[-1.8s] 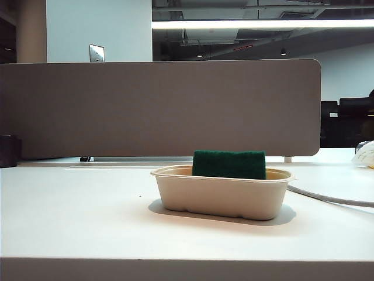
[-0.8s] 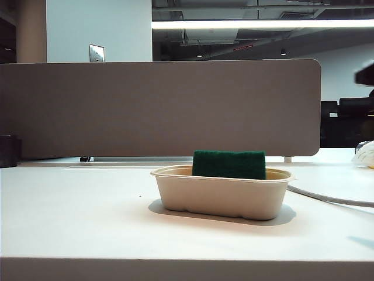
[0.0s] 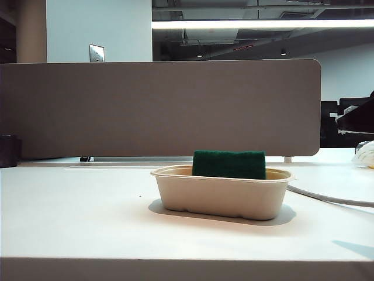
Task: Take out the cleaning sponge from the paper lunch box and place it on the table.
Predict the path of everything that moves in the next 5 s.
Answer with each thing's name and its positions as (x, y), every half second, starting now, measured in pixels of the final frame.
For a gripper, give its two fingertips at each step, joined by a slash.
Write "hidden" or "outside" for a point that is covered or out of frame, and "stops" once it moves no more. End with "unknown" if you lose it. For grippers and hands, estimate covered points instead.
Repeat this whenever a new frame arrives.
green and yellow sponge: (228, 174) (228, 174) (228, 174) (228, 174) (228, 174) (227, 173) (225, 173) (233, 176) (226, 130) (165, 124) (101, 146)
robot's left gripper: outside outside outside outside (29, 13)/outside (184, 83)/(214, 58) (204, 154)/(234, 162) (210, 174)/(224, 181) (213, 132)/(215, 133) (104, 140)/(106, 142) (74, 72)/(97, 92)
robot's right gripper: (349, 119)/(349, 119) (349, 128)/(349, 128) (349, 128)/(349, 128) (349, 128)/(349, 128) (349, 128)/(349, 128) (349, 128)/(349, 128) (357, 128)/(357, 128) stops

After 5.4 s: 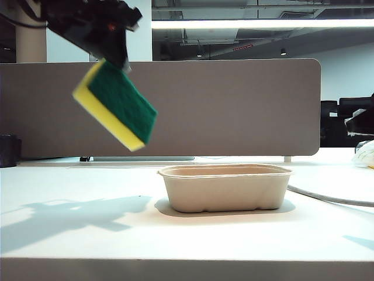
green and yellow sponge: (115, 105) (109, 146) (90, 154) (98, 143) (116, 165) (112, 193) stops
robot's left gripper: (110, 63)/(127, 71) (79, 108)/(87, 116) (73, 98)/(103, 124) (82, 97)/(104, 116) (95, 107)/(96, 108) (97, 113)/(102, 112) (96, 85)/(111, 80) outside outside stops
robot's right gripper: (357, 122)/(357, 122) (358, 120)/(358, 120) (358, 120)/(358, 120) (358, 120)/(358, 120) (358, 120)/(358, 120) (358, 120)/(358, 120) (358, 117)/(358, 117) outside outside outside outside

